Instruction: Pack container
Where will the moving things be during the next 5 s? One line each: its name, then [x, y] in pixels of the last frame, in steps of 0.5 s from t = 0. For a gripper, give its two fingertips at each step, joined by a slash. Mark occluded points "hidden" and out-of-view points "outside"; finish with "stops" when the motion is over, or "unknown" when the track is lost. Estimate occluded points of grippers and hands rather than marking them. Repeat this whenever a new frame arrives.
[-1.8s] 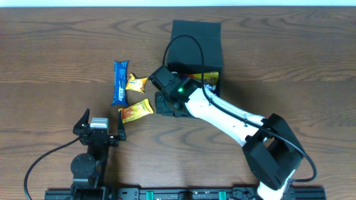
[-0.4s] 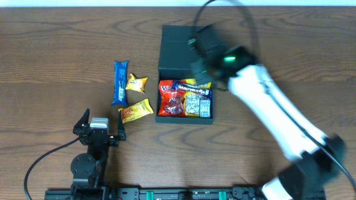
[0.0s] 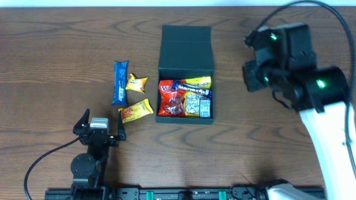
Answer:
robot's left gripper: [89, 110]/[119, 112] [89, 110]/[119, 112] [89, 110]/[119, 112] [89, 110]/[119, 112] [89, 110]/[119, 112] [89, 110]/[119, 112] [89, 110]/[119, 112] [89, 111]/[117, 109] [93, 84]/[122, 81] [105, 91]/[131, 84] [99, 105]/[126, 97]
robot's right gripper: [244, 69]/[250, 68] [241, 108]/[264, 99] [238, 118]/[265, 112] [241, 118]/[267, 114] [240, 121]/[267, 117] stops

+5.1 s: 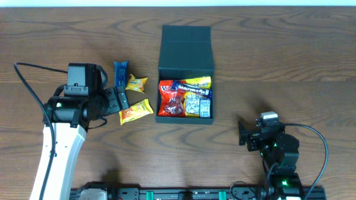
robot's left gripper: [99, 106]/[126, 98] [86, 97]/[115, 91] [95, 83]/[122, 82] [100, 86]/[124, 82] [103, 82]/[125, 79] [107, 80]/[121, 79] [106, 77]/[123, 76] [109, 81]/[126, 81] [114, 78]/[124, 78] [116, 78]/[123, 78] [116, 72]/[122, 73]

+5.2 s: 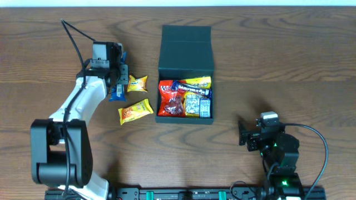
long blue snack bar: [118, 77] [127, 83] [135, 79] [138, 85] [137, 91] stops
small yellow candy packet: [137, 83] [138, 83] [139, 83] [134, 82] hidden [126, 77] hidden hidden hidden hidden hidden
robot's left gripper: [116, 71]/[123, 72] [126, 79]/[131, 80] [132, 71]/[137, 75] [154, 73]/[155, 76] [132, 68]/[146, 90] [128, 70]/[142, 91] [130, 77]/[145, 94] [131, 83]/[145, 98] [135, 83]/[149, 98] [138, 88]/[147, 98] [138, 91]/[143, 96]

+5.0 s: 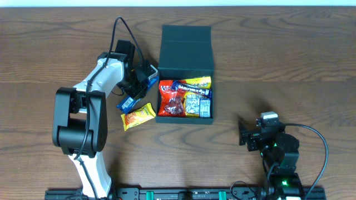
long blue snack bar: [137, 93] [137, 93] [136, 93] [134, 95] [136, 91] [144, 85] [160, 85] [177, 82] [186, 79] [191, 77] [190, 81]
robot's left gripper: [138, 91]/[143, 96] [138, 91]/[141, 95] [138, 91]/[141, 94] [135, 93]/[138, 96] [138, 84]/[141, 87] [144, 78]/[146, 81] [161, 82]/[162, 86] [180, 79]/[179, 84] [187, 75]/[187, 79] [194, 75]/[193, 79] [192, 79]/[191, 83]

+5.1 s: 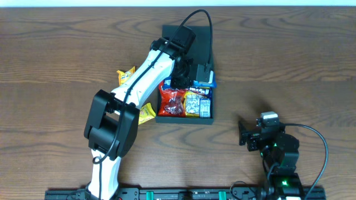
long blue snack bar: [189, 82] [187, 81] [187, 81] [187, 81] [187, 82] [187, 79] [187, 77] stops
robot's left gripper: [192, 80]/[191, 84] [190, 76]/[189, 80] [187, 77]/[186, 81] [189, 78]/[188, 82] [189, 78]/[189, 82] [189, 74]/[189, 89] [188, 69]/[189, 93] [188, 67]/[189, 82] [200, 64]/[201, 70] [207, 69]/[207, 69] [207, 65]/[207, 66]

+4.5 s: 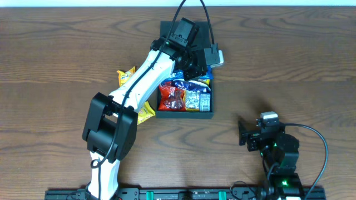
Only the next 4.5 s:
robot's left gripper: [207, 69]/[207, 69] [207, 65]/[207, 66] [206, 70]/[206, 71] [204, 74]/[205, 75] [203, 72]/[203, 73] [182, 71]/[182, 71] [157, 68]/[167, 82] [128, 68]/[147, 86] [127, 101]/[144, 118] [130, 107]/[146, 124]

